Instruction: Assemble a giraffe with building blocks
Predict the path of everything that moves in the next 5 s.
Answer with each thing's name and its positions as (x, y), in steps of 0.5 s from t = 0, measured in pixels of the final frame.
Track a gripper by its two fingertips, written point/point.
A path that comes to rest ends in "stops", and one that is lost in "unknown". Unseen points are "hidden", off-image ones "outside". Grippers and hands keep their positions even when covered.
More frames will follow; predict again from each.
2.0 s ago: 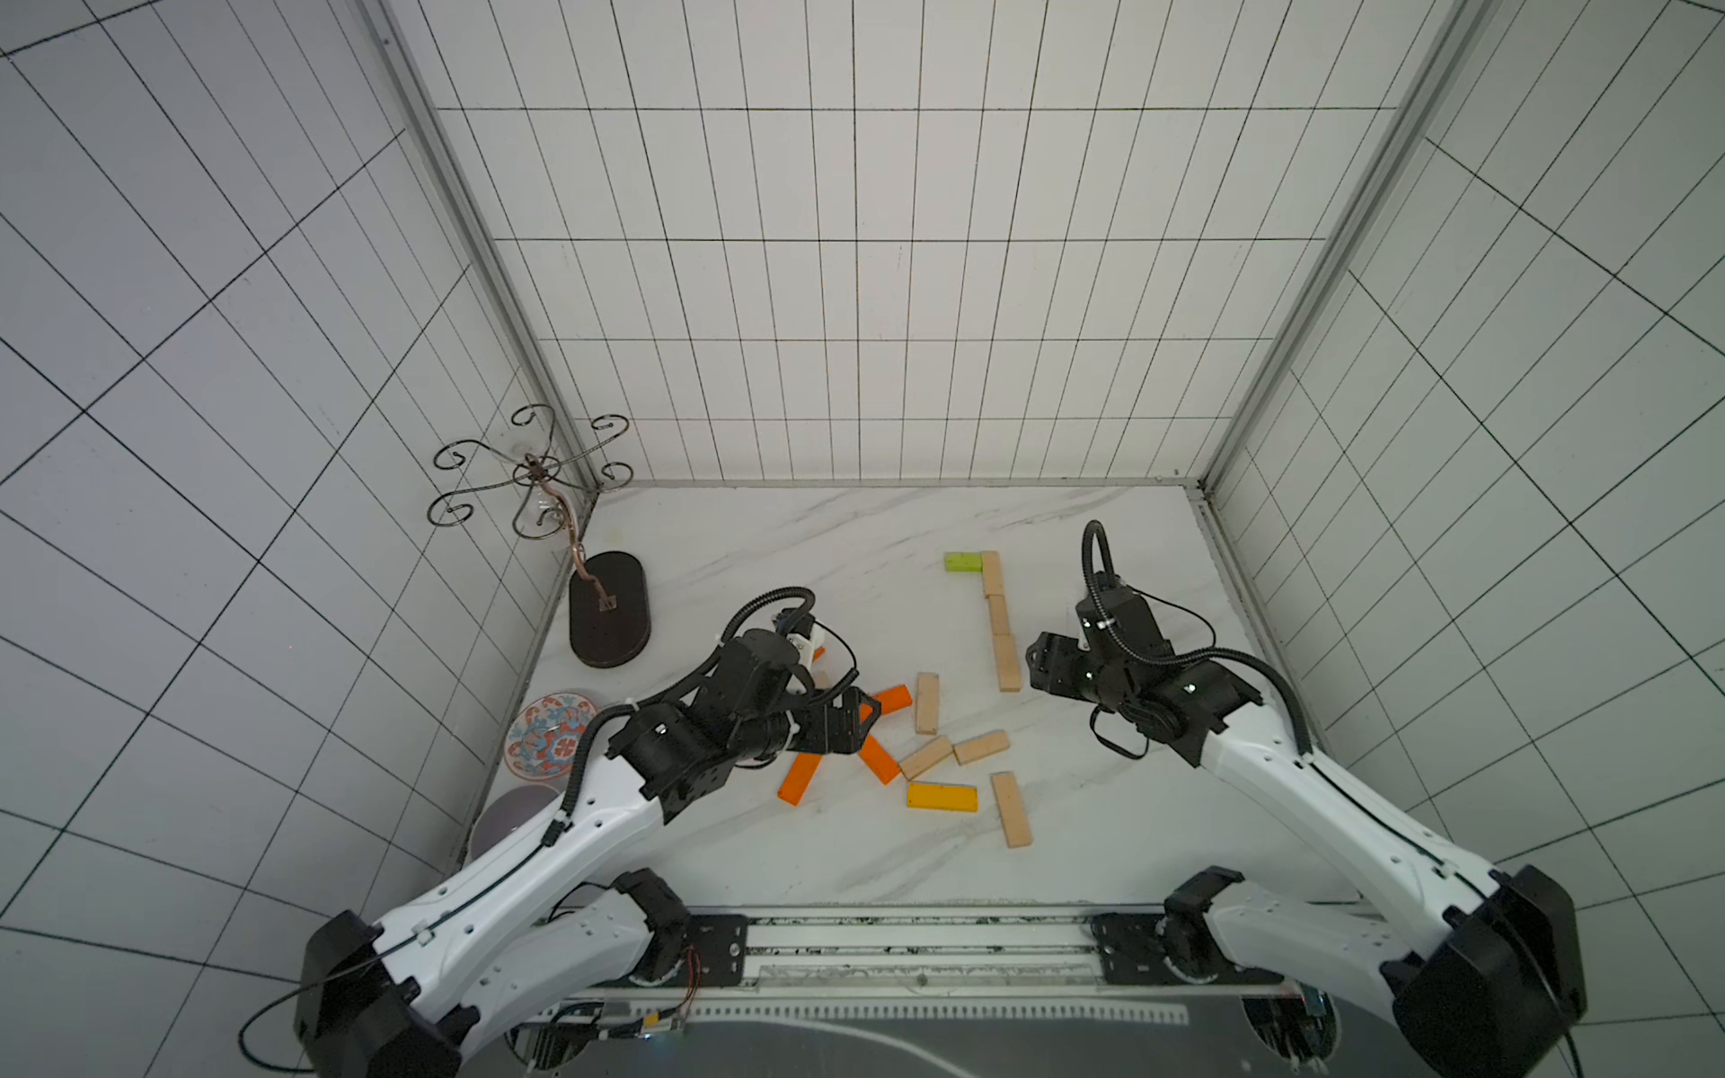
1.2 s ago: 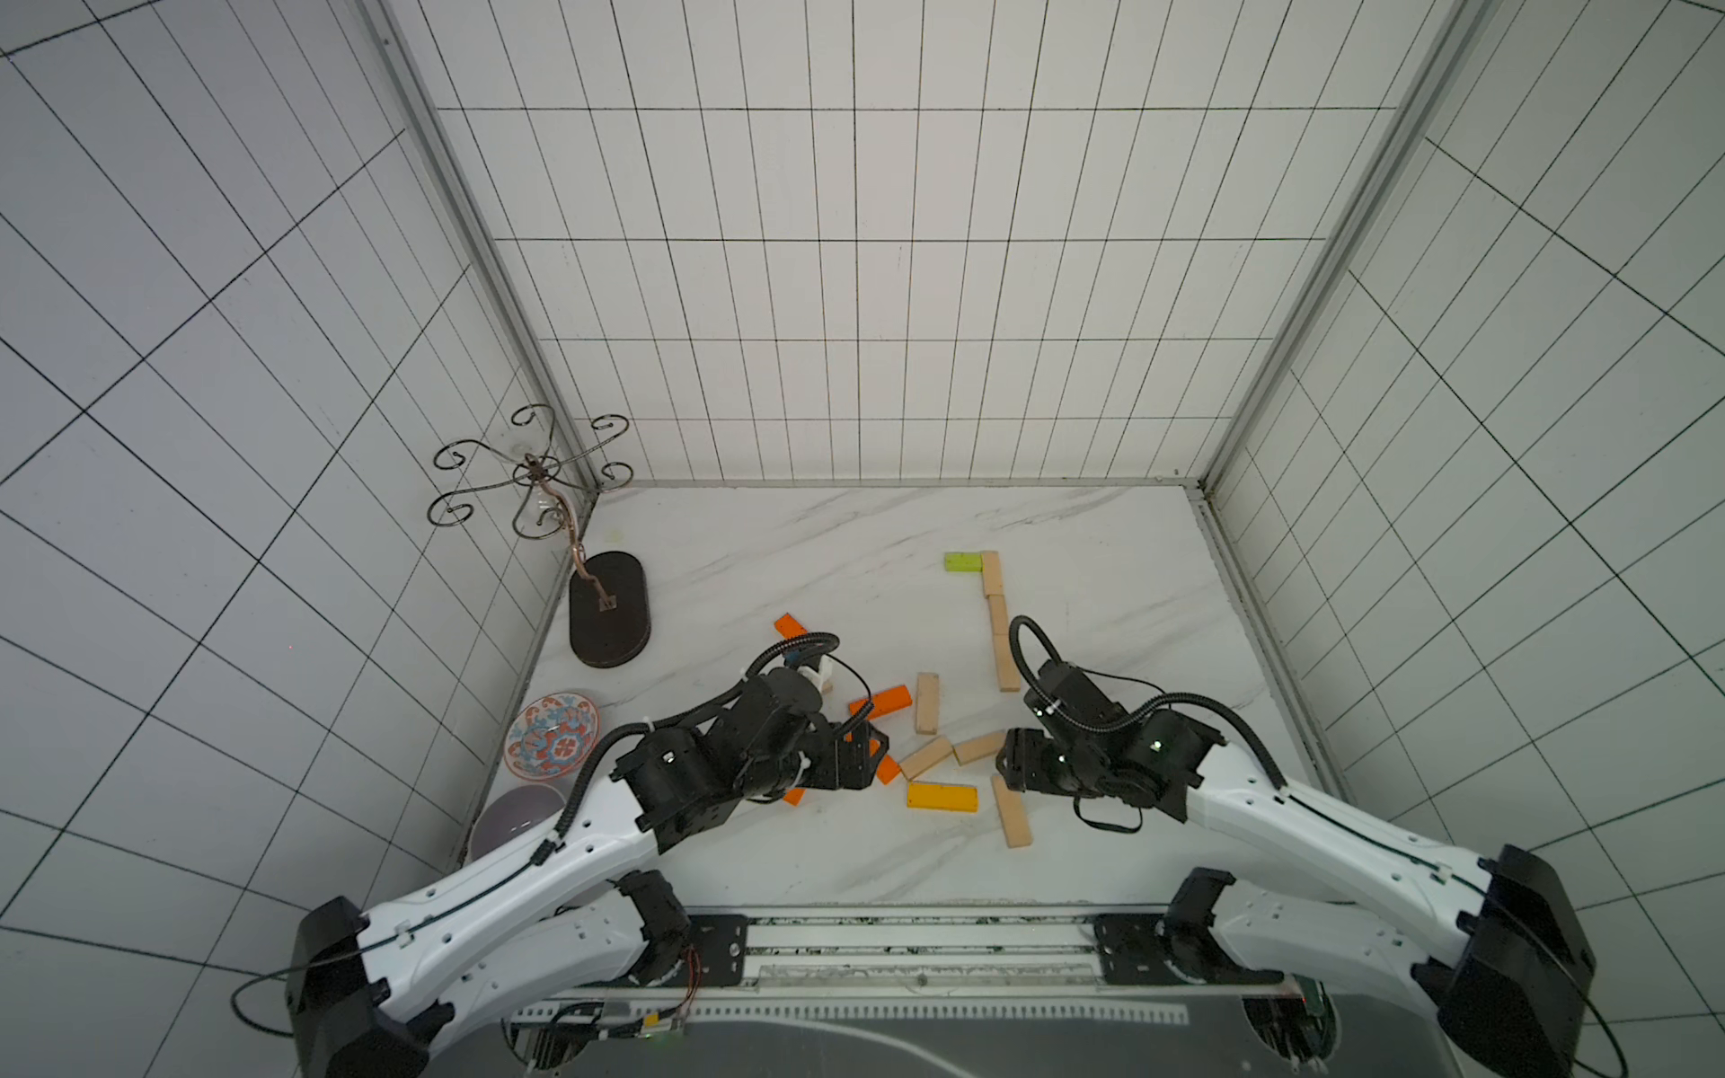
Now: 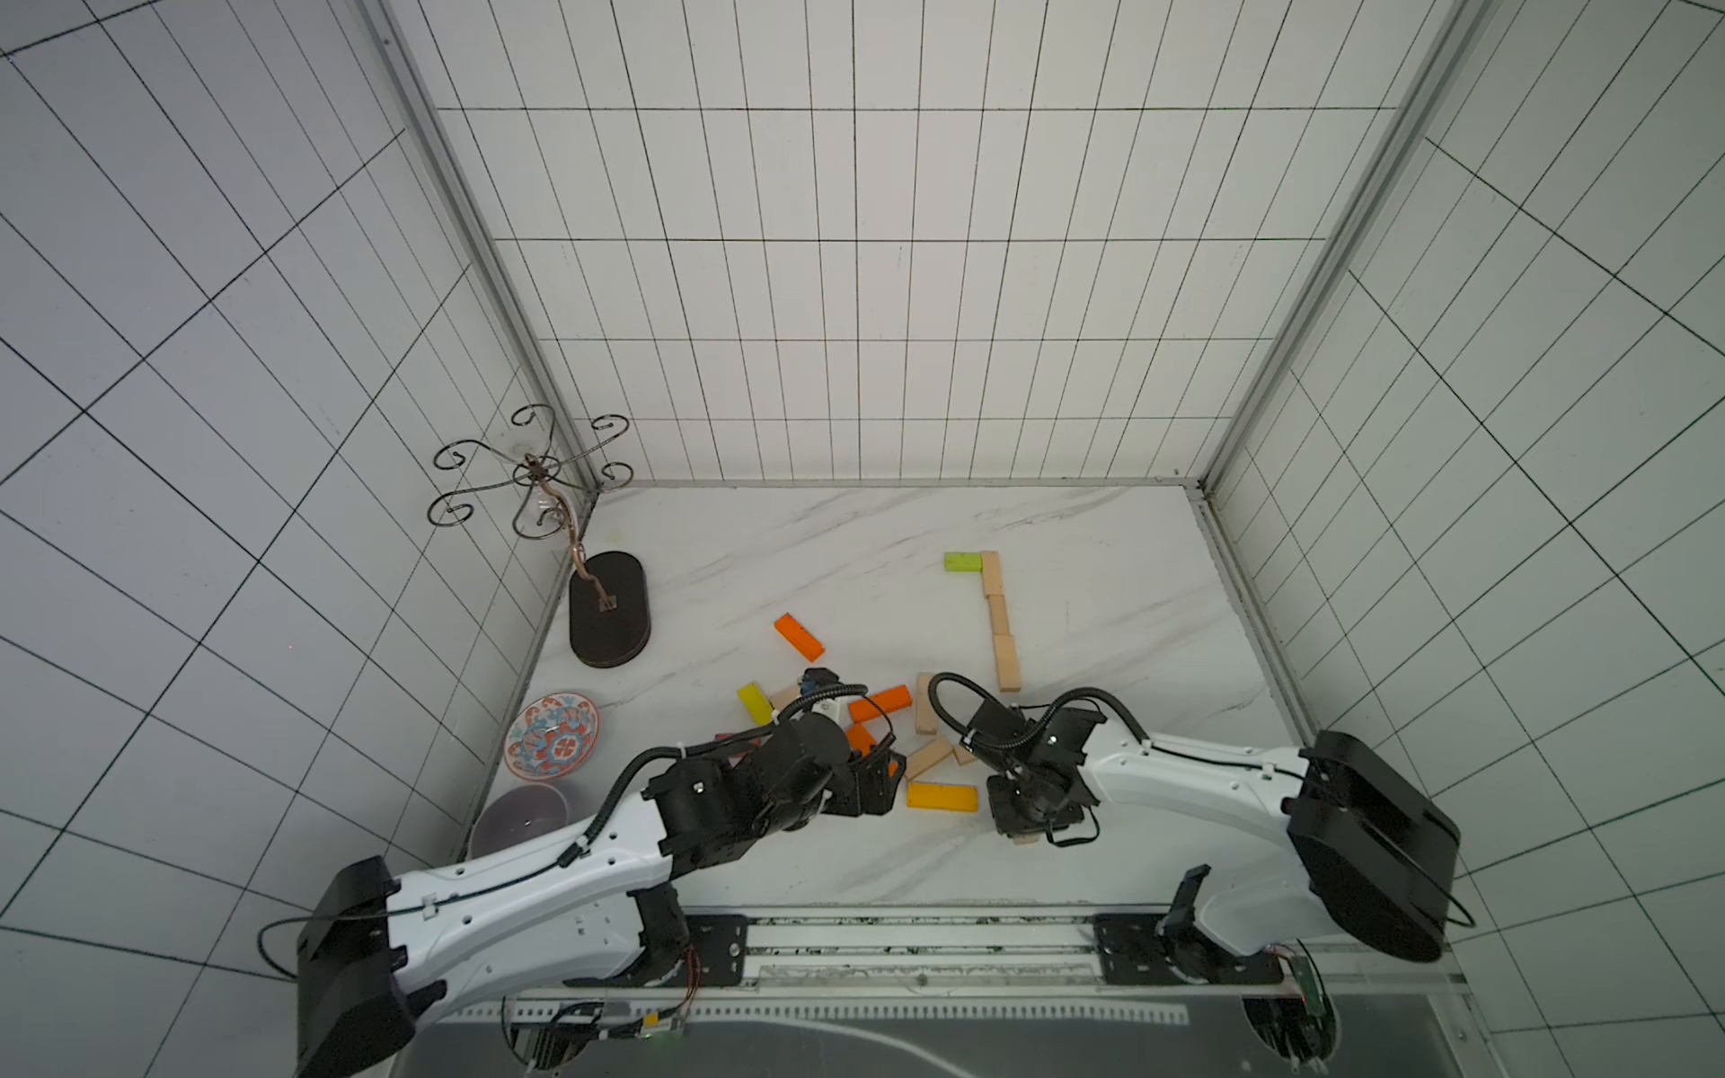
long plain wooden block: (1019, 808) (1062, 733) (1086, 647) (1073, 639) hidden hidden hidden hidden hidden (1051, 676) (1051, 676)
left gripper: (892, 784)/(906, 763) (884, 760)/(900, 738) (898, 714)/(911, 693) (884, 687)/(898, 666) (879, 693)/(892, 671) stops
right gripper: (1003, 811)/(1035, 806) (1046, 733)/(1078, 736) (1075, 636)/(1097, 658) (1073, 625)/(1075, 652) (1065, 641)/(1065, 666) (1057, 658)/(1057, 682) stops

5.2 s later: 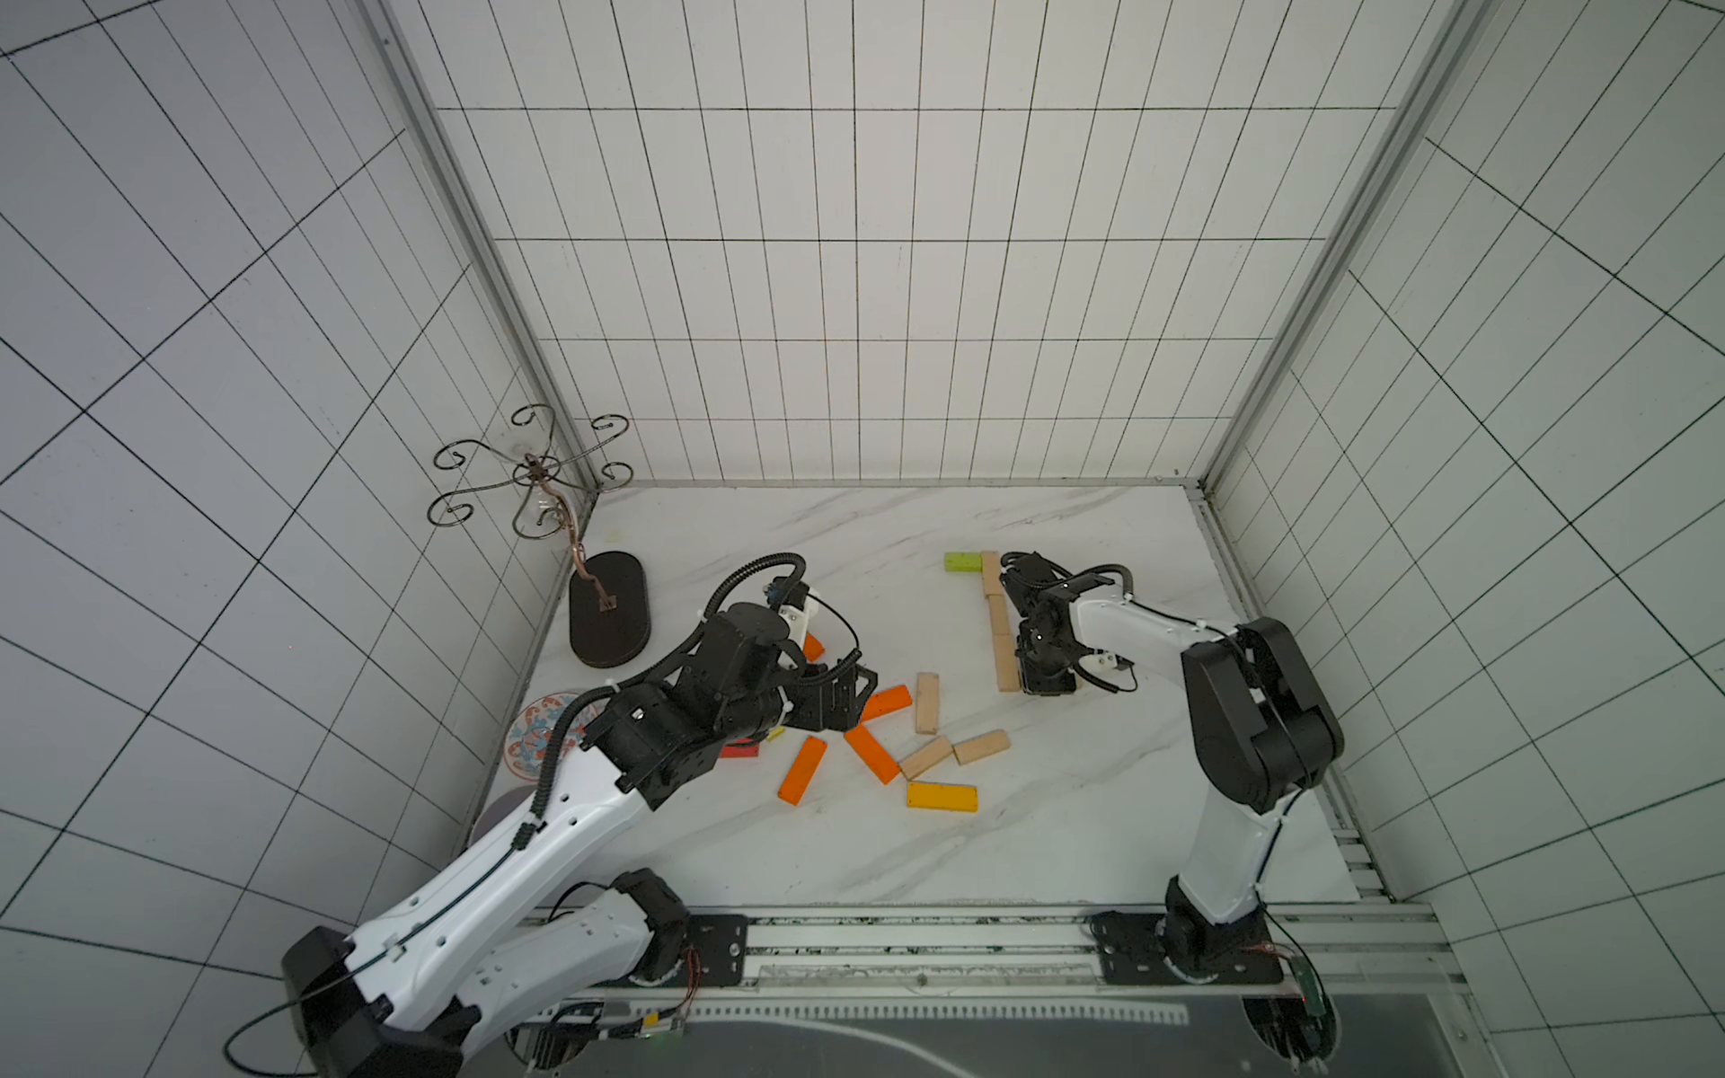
plain wooden block: (981, 747) (981, 747) (981, 747) (981, 747) (981, 747) (981, 747) (981, 747) (981, 747) (981, 747) (981, 747) (1031, 716)
left gripper: (865, 695)/(879, 674) (862, 695)/(876, 674) (862, 695)/(876, 674) (862, 695)/(875, 674) (857, 699)/(870, 678) (847, 711)/(861, 689) (838, 722)/(852, 700) (839, 727)/(852, 706) (843, 730)/(857, 709) (849, 728)/(862, 706) (856, 720)/(870, 699)
right gripper: (1048, 663)/(1048, 690) (1048, 663)/(1048, 690) (1048, 662)/(1048, 691) (1049, 658)/(1049, 693) (1045, 662)/(1047, 699) (1025, 683)/(1035, 719) (1005, 703)/(1022, 739) (991, 718)/(1009, 753) (979, 730)/(996, 765) (978, 733)/(992, 760) (1030, 702)/(1042, 728)

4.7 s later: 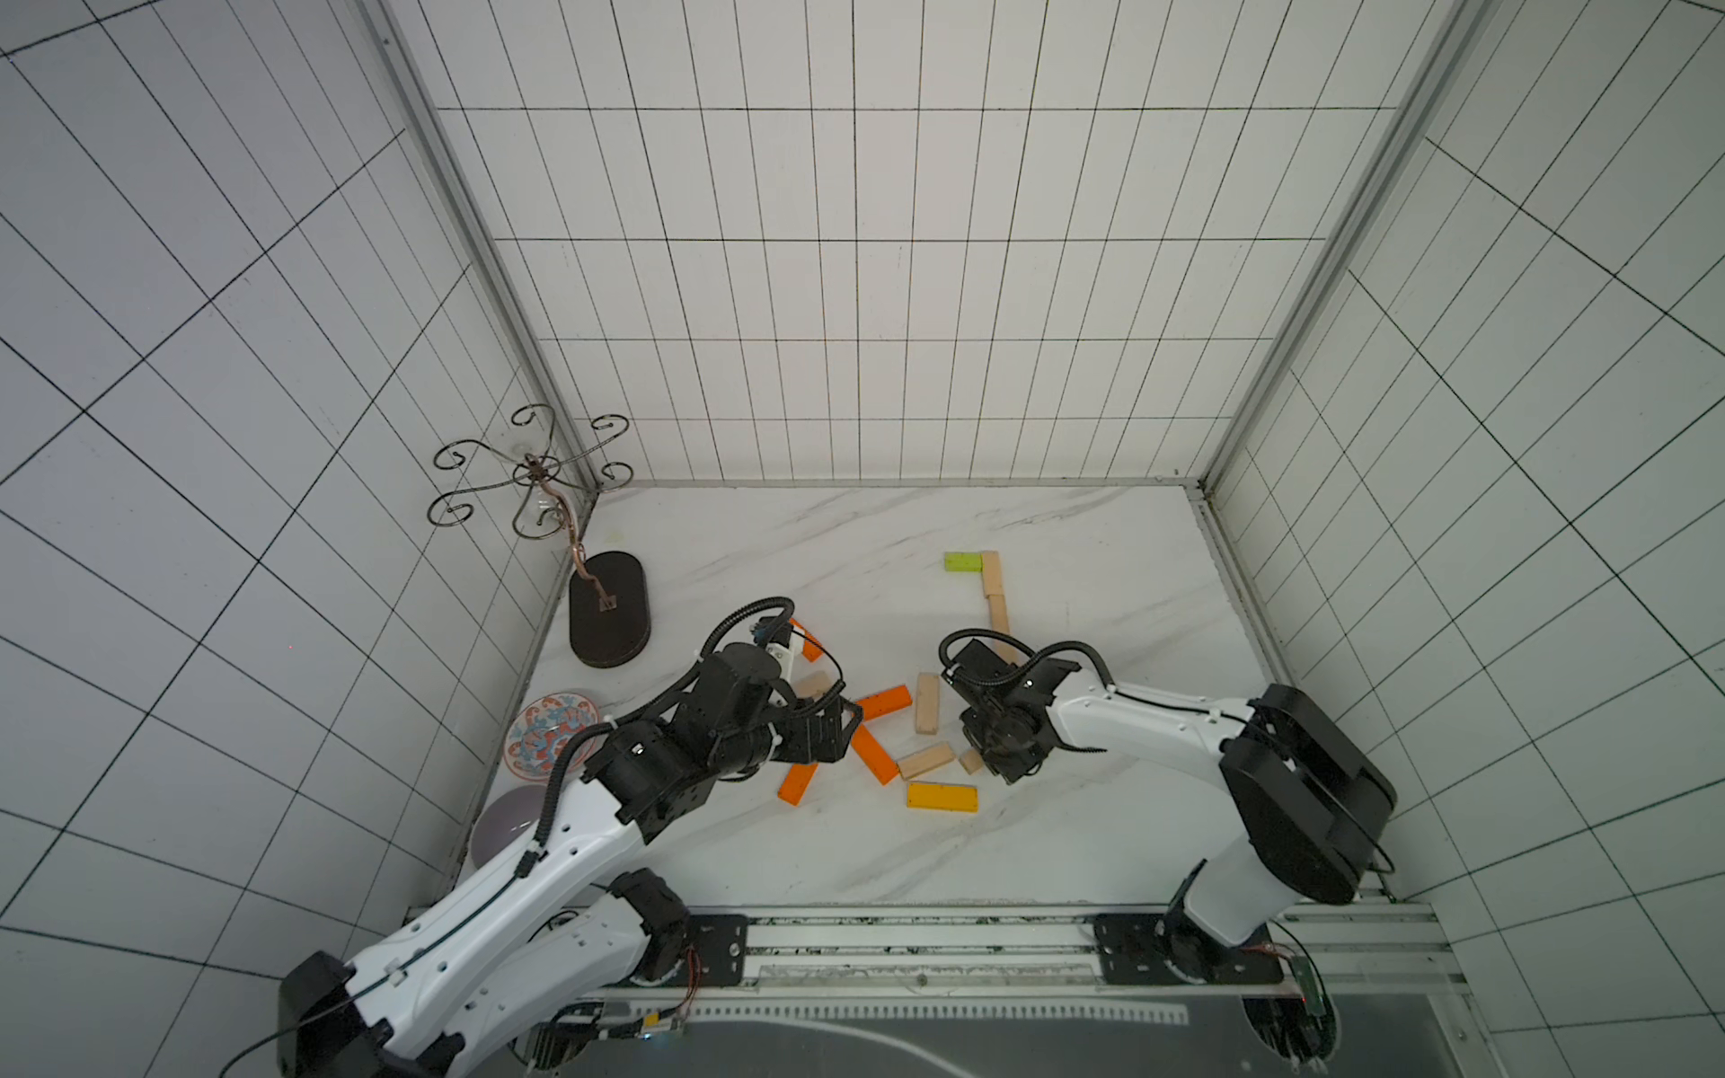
plain wooden block: (987, 752) (1070, 685) (1137, 679) (1125, 683) (1118, 681) stops
left gripper: (849, 728)/(862, 706) (862, 714)/(876, 693) (908, 687)/(922, 668) (918, 686)/(934, 668) (920, 685)/(936, 666) (921, 681)/(937, 664) (918, 675)/(934, 659) (915, 673)/(932, 657) stops
right gripper: (984, 738)/(997, 763) (1070, 671)/(1081, 698) (1137, 666)/(1140, 693) (1128, 670)/(1128, 697) (1120, 667)/(1120, 694) (1115, 666)/(1115, 692) (1112, 666)/(1112, 690) (1110, 665)/(1110, 690) (1109, 663)/(1109, 691) (1108, 660)/(1108, 693) (1113, 643)/(1114, 677)

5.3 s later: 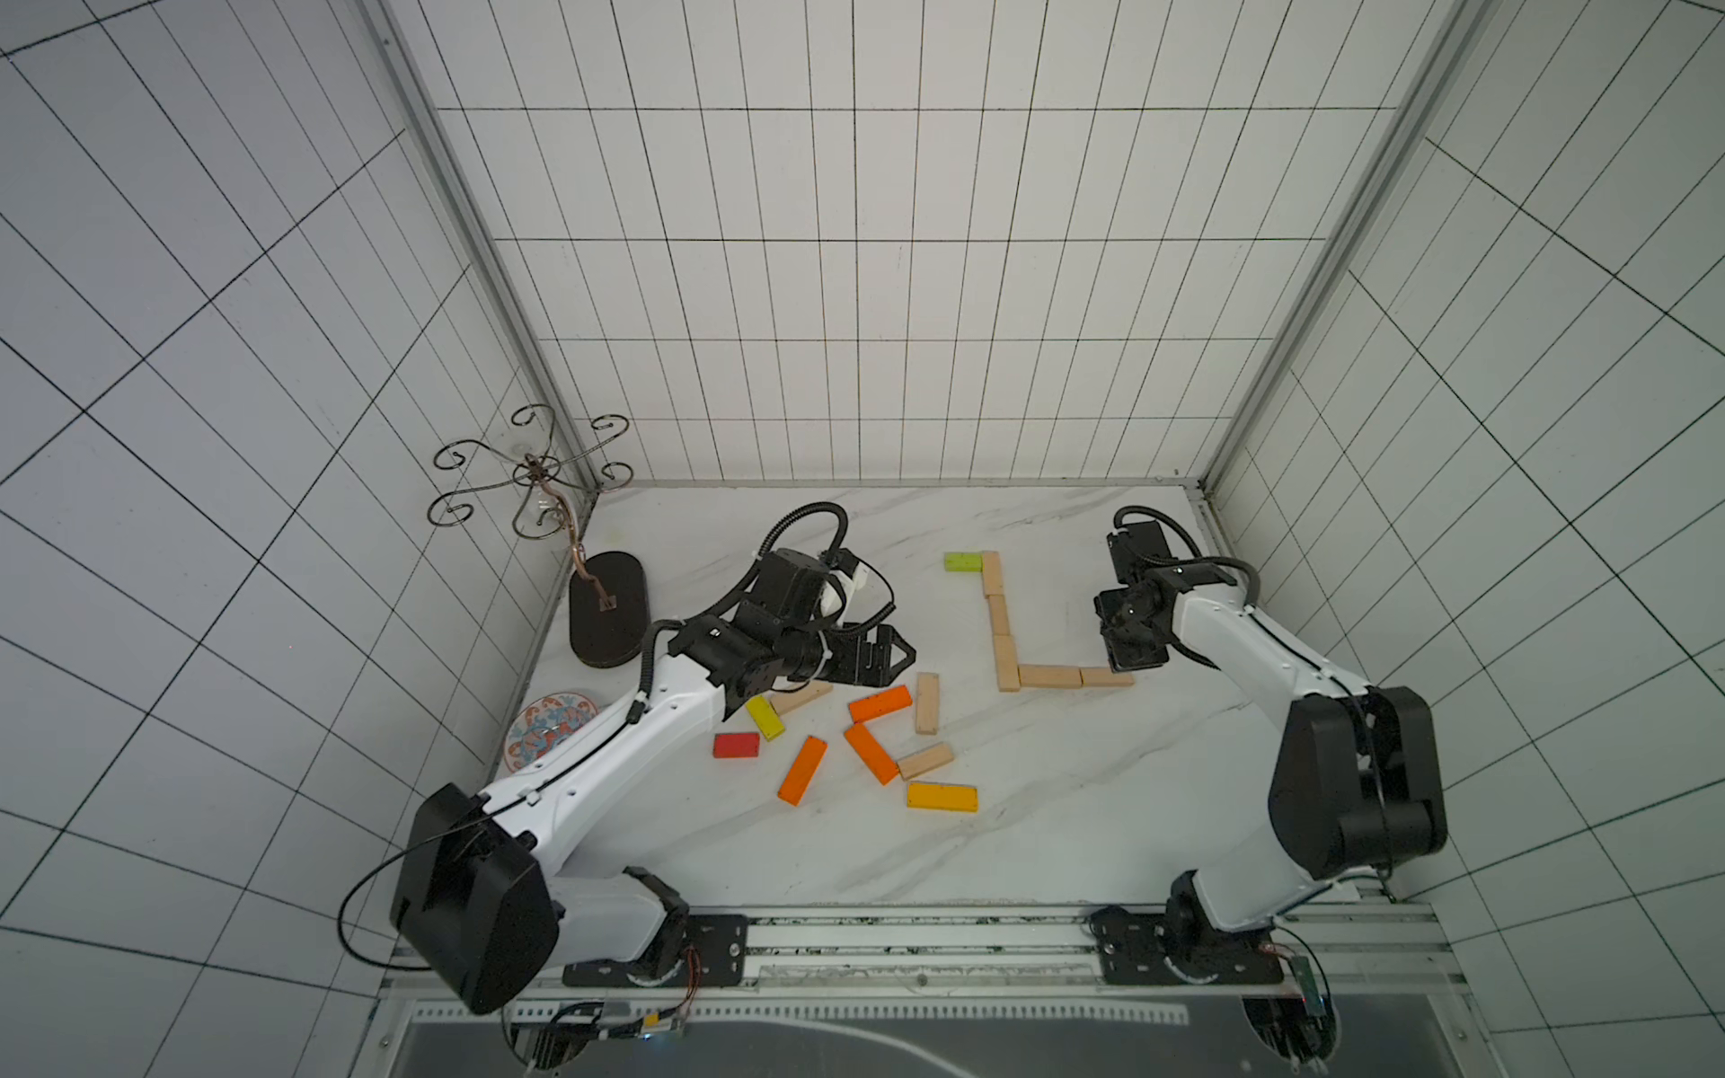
plain wooden block: (927, 703) (927, 703) (927, 703) (927, 703) (927, 703) (927, 703) (945, 690) (962, 676) (1006, 744) stops
left gripper: (903, 671)/(916, 652) (875, 695)/(889, 676) (846, 721)/(862, 703) (834, 730)/(849, 711) (833, 722)/(847, 703) (836, 722)/(849, 703) (842, 718)/(856, 699) (849, 714)/(862, 695) (880, 729)/(895, 711) stops
right gripper: (1116, 633)/(1118, 668) (1026, 654)/(1047, 673) (944, 685)/(979, 689) (916, 706)/(954, 708) (907, 698)/(945, 701) (911, 698)/(941, 701) (930, 683)/(958, 686) (949, 668)/(976, 671) (993, 736)/(1022, 738) stops

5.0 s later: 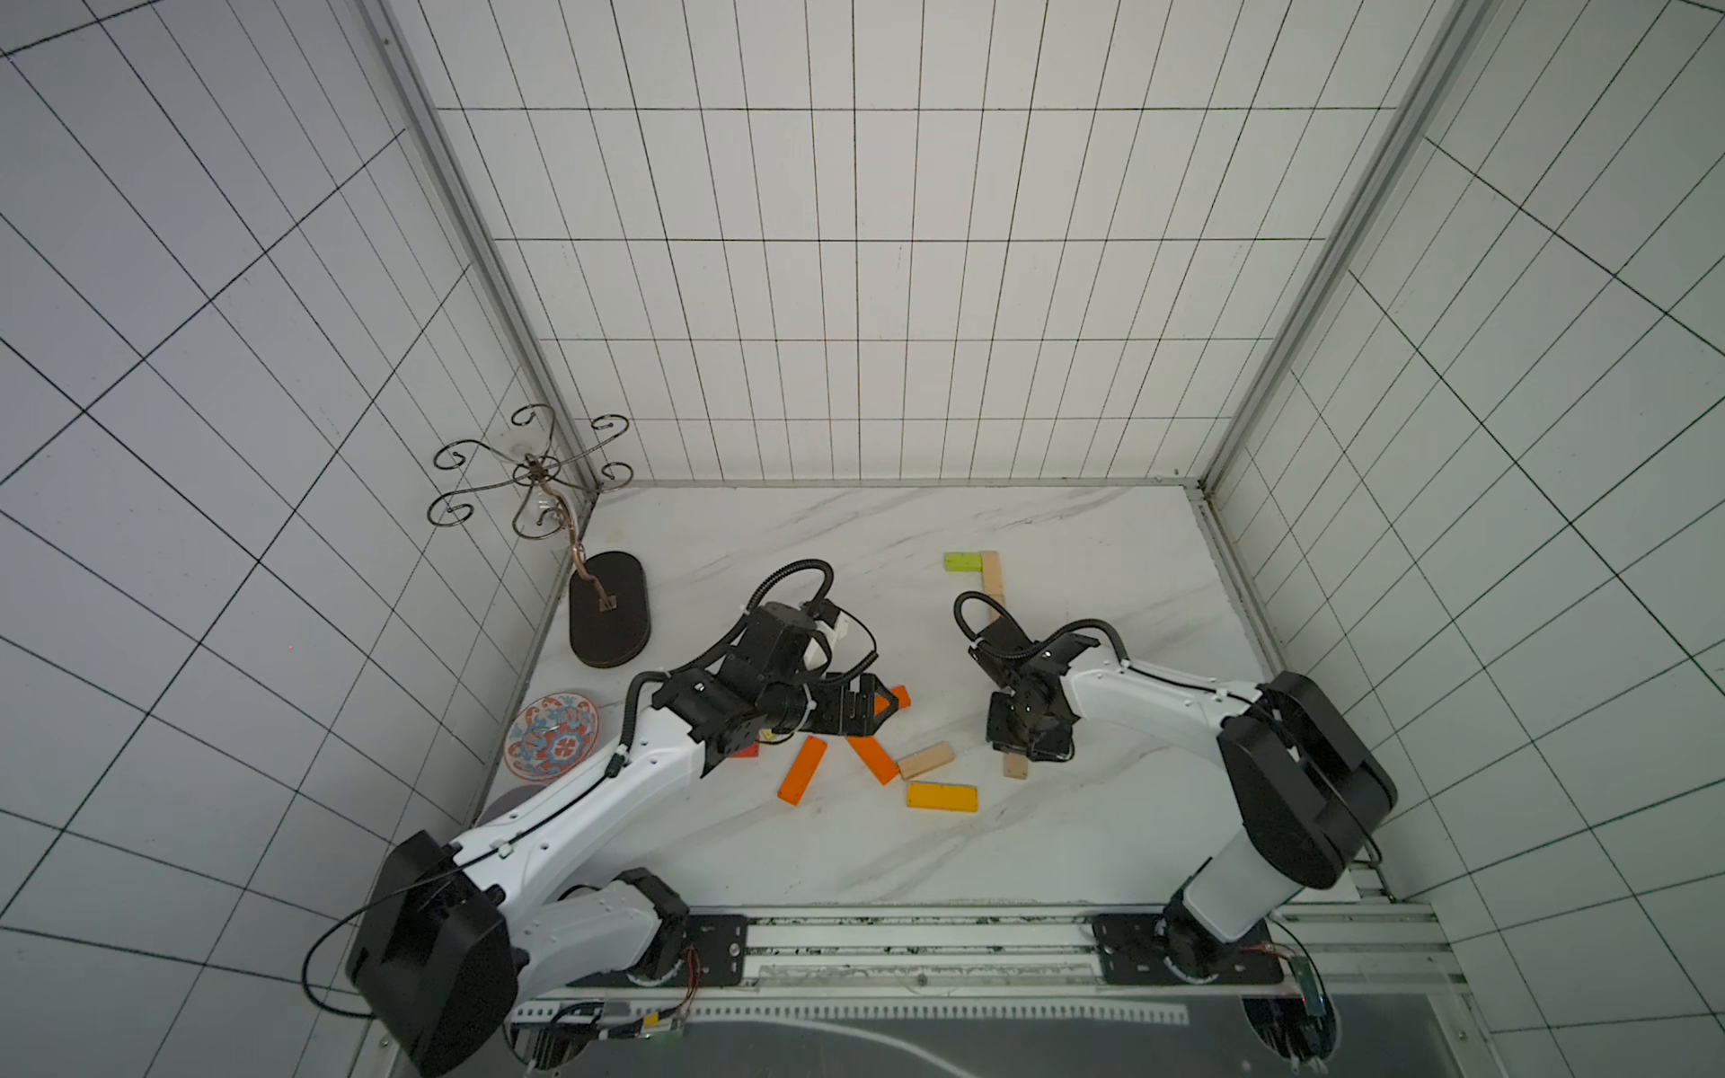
left gripper: (884, 720)/(900, 701) (884, 719)/(899, 700) (884, 717)/(898, 698) (883, 716)/(897, 697) (882, 712)/(895, 693) (879, 711)/(894, 693) (877, 710)/(891, 692) (870, 710)/(886, 691) (859, 714)/(874, 695) (846, 720)/(861, 702) (841, 728)/(857, 709)
right gripper: (1000, 747)/(1030, 747) (1000, 742)/(1030, 742) (999, 731)/(1029, 731) (997, 723)/(1027, 723) (997, 718)/(1027, 718) (996, 717)/(1028, 717) (992, 713)/(1030, 713) (990, 694)/(1028, 695) (966, 679)/(1001, 690) (930, 694)/(958, 720) (919, 719)/(943, 751)

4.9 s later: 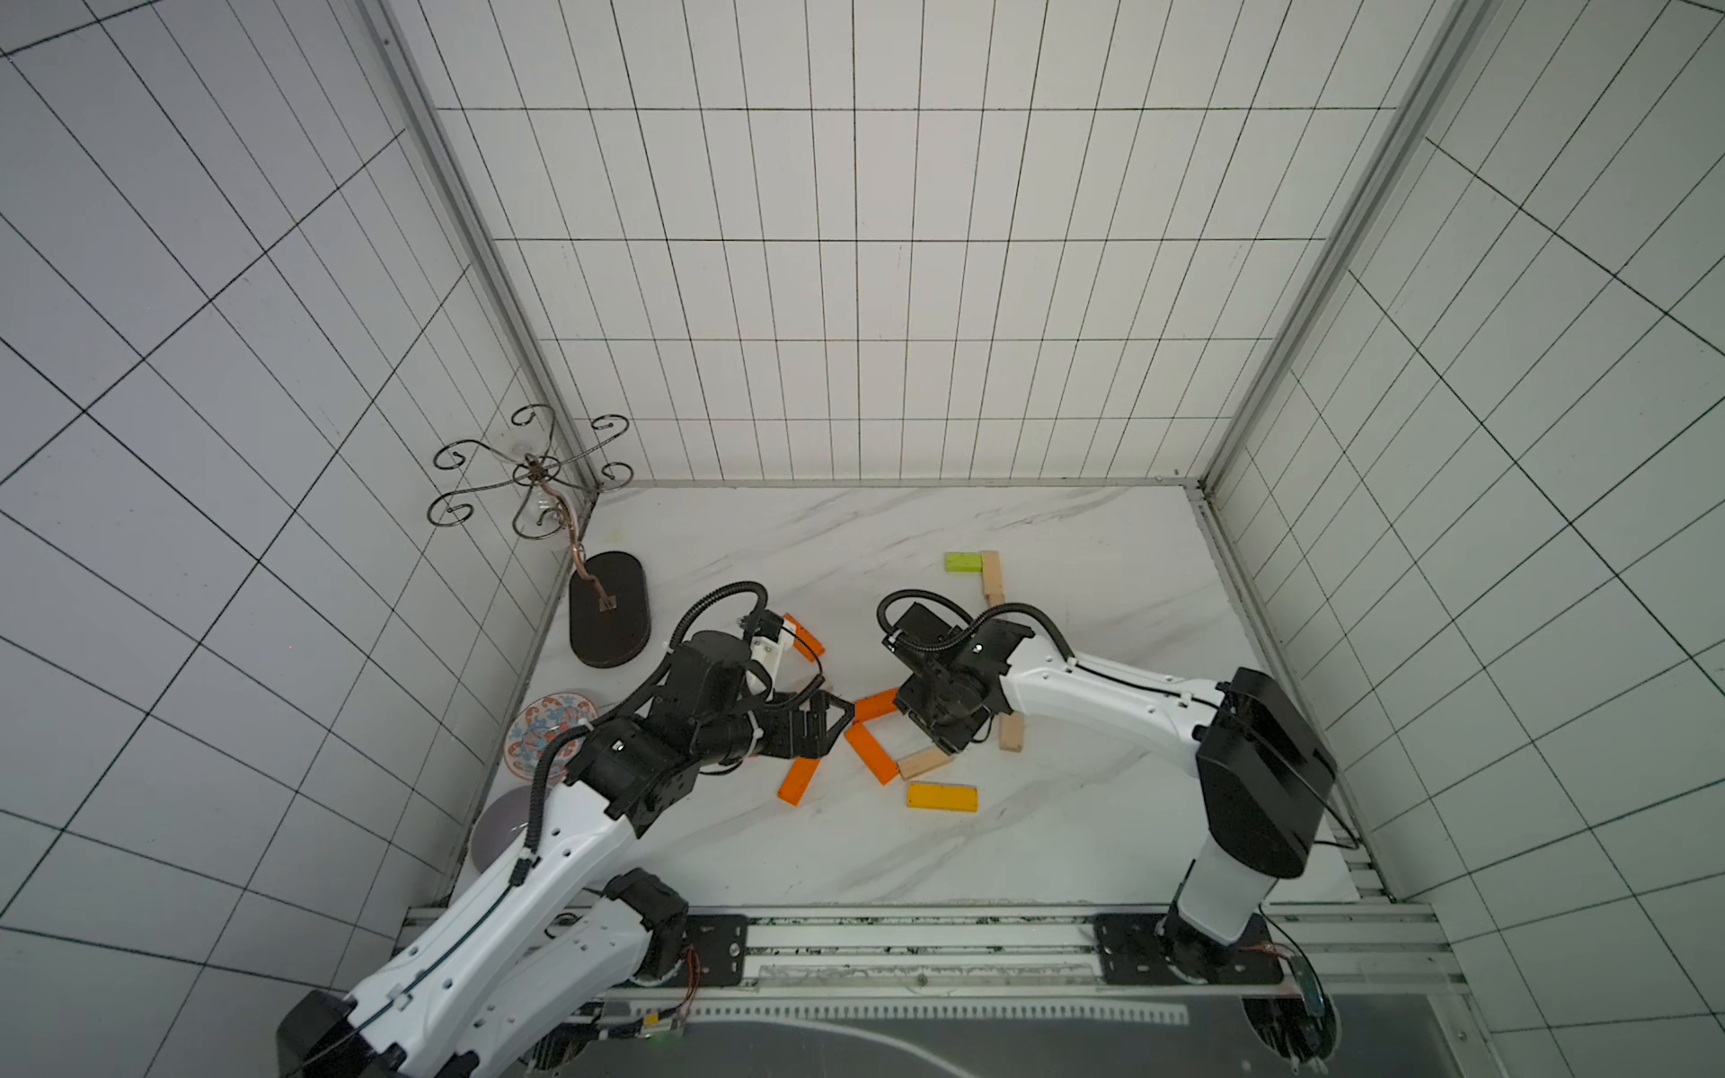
plain wooden block: (927, 760) (927, 760) (927, 760) (932, 759) (974, 709) (1045, 627) (1116, 604) hidden hidden hidden (1137, 744)
left gripper: (841, 728)/(857, 709) (840, 729)/(856, 710) (839, 730)/(855, 711) (838, 730)/(854, 711) (841, 728)/(858, 709) (866, 729)/(883, 711) (916, 738)/(933, 722) (916, 720)/(933, 704) (916, 705)/(933, 689) (916, 704)/(935, 688) (930, 720)/(946, 706)
right gripper: (919, 717)/(943, 749) (920, 728)/(940, 759) (921, 740)/(937, 768) (927, 746)/(940, 772) (968, 697)/(982, 722) (1035, 624)/(1054, 639) (1102, 614)/(1129, 606) (1110, 676)/(1135, 665) (1115, 729)/(1140, 715) (1114, 744)/(1139, 731) (1121, 747)/(1148, 733)

